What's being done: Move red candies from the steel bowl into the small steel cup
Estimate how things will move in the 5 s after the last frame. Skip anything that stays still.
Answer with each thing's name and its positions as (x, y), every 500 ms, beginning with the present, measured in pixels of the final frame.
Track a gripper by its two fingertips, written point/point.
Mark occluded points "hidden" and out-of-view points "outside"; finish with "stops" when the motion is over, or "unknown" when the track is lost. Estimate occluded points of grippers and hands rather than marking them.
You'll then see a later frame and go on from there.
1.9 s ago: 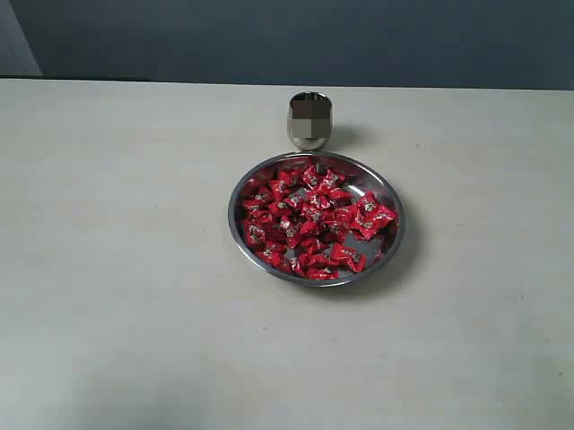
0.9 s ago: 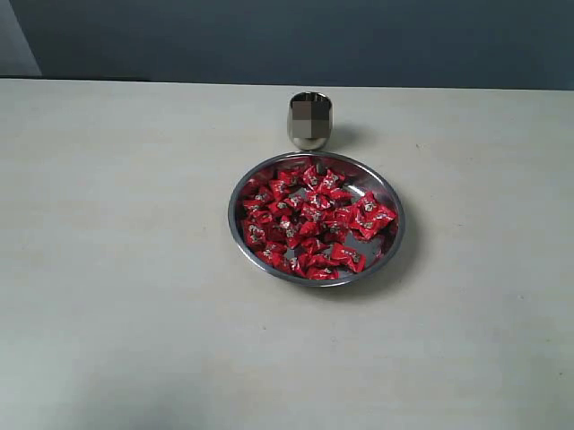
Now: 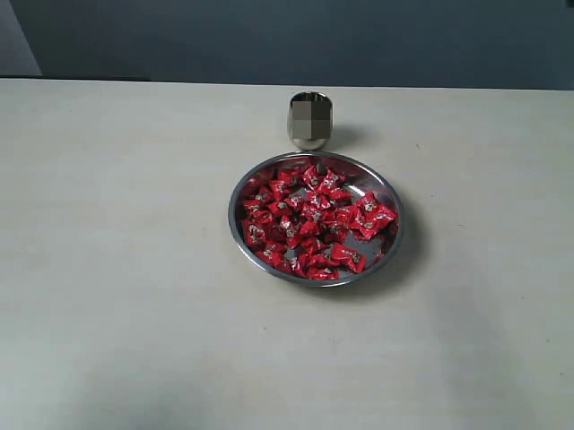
red wrapped candy: (357, 218) (357, 218) (357, 218) hidden hidden (326, 90) (305, 90) (323, 93) hidden hidden hidden
robot's right gripper: outside (337, 144)/(354, 134) (341, 206)/(356, 192) (344, 231)/(361, 216) (345, 208)/(354, 201) (309, 82)/(320, 75) (293, 83)/(303, 77) (311, 86)/(325, 78) (307, 99)/(322, 91) (300, 146)/(315, 140) (302, 219)/(317, 213)

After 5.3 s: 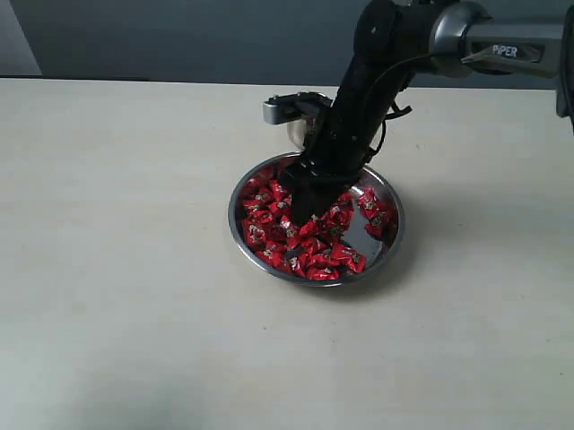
red wrapped candy: (310, 228) hidden hidden hidden hidden (306, 107) hidden hidden (309, 108) hidden hidden
red wrapped candy: (332, 233) (335, 234) (334, 235) (333, 237) (333, 237) (333, 237) (333, 237) (333, 237) (338, 234) (344, 236) (345, 236)
robot's right gripper: (289, 223)/(309, 215) (295, 243)/(315, 233) (303, 242)/(312, 237) (305, 146)/(314, 139) (303, 85)/(313, 79) (299, 99)/(313, 90) (300, 109)/(318, 98) (323, 209)/(343, 200) (318, 229)/(337, 220) (324, 217)/(334, 211) (312, 142)/(323, 135)

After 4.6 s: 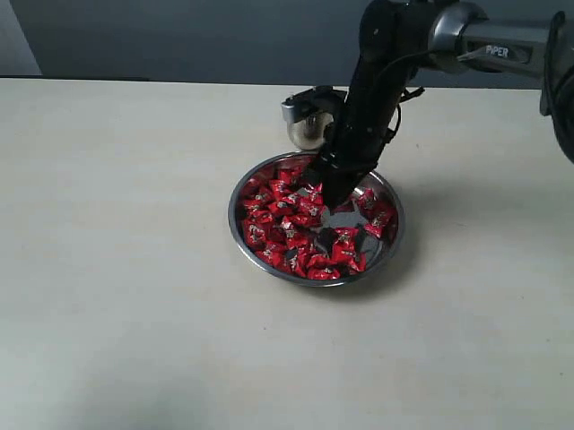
robot's right gripper: (323, 207)/(333, 201) (306, 113)/(317, 106) (308, 78)/(319, 72) (310, 97)/(321, 89) (296, 103)/(317, 90) (307, 148)/(326, 137) (318, 185)/(339, 176) (314, 185)/(337, 177) (316, 190)/(338, 179) (314, 191)/(336, 180) (324, 201)/(347, 190)

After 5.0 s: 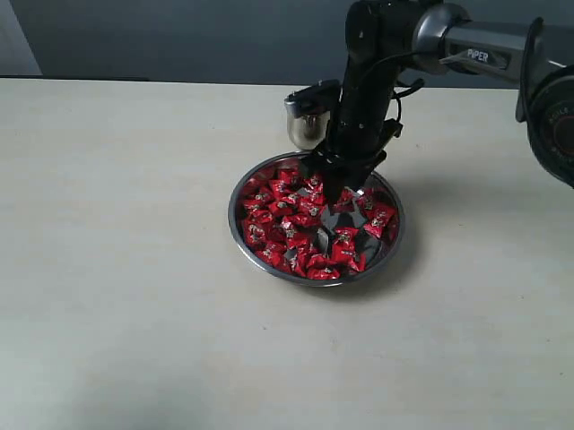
red wrapped candy: (343, 196) hidden hidden hidden hidden hidden (308, 71) (299, 77) (295, 75) (311, 104) (315, 111)
robot's right gripper: (324, 201)/(347, 190) (328, 215)/(350, 203) (339, 213)/(340, 212) (339, 178)/(339, 178) (315, 89)/(315, 89) (322, 77)/(322, 76) (310, 86)/(310, 86) (304, 98)/(315, 92) (298, 96)/(319, 84) (307, 93)/(328, 83) (306, 107)/(327, 97)

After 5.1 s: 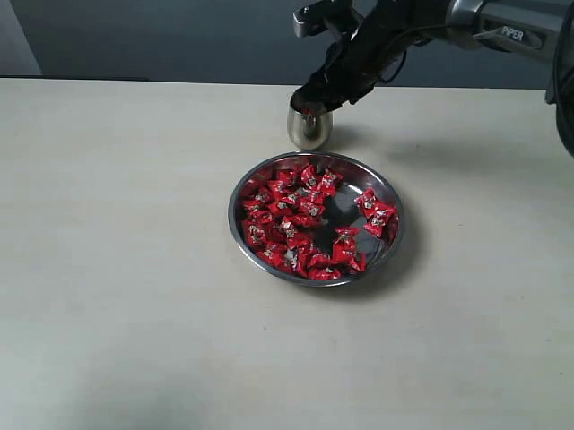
round steel bowl: (317, 219) (317, 219) (316, 218) (312, 212) (309, 215) (305, 217) stops
red wrapped candy: (345, 236) (345, 236) (345, 235) (338, 234) (334, 236) (330, 238) stops
robot's right gripper: (308, 114)/(328, 105) (305, 160)/(325, 154) (307, 187)/(326, 181) (318, 191)/(336, 184) (319, 194)/(323, 191) (322, 194)/(322, 194) (323, 178)/(323, 178) (288, 194)/(302, 184) (291, 210)/(305, 199) (306, 212)/(320, 200) (311, 208)/(318, 202)

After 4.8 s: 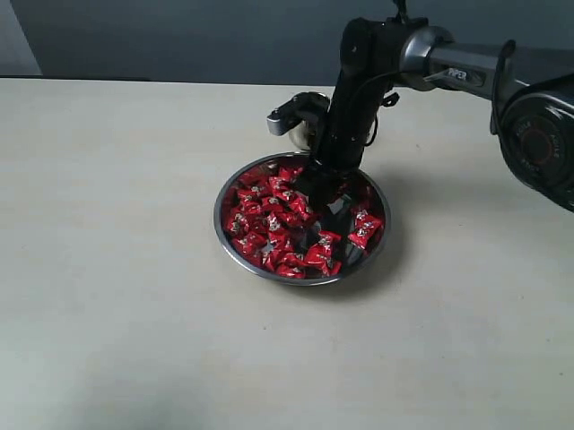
robot's right gripper: (312, 210)/(318, 204) (311, 192)/(318, 186) (305, 158)/(312, 151) (297, 96)/(306, 88) (311, 98)/(319, 90) (304, 89)/(313, 81) (299, 92)/(317, 79) (304, 144)/(322, 134) (308, 225)/(325, 217) (304, 252)/(320, 240) (317, 249)/(324, 243)

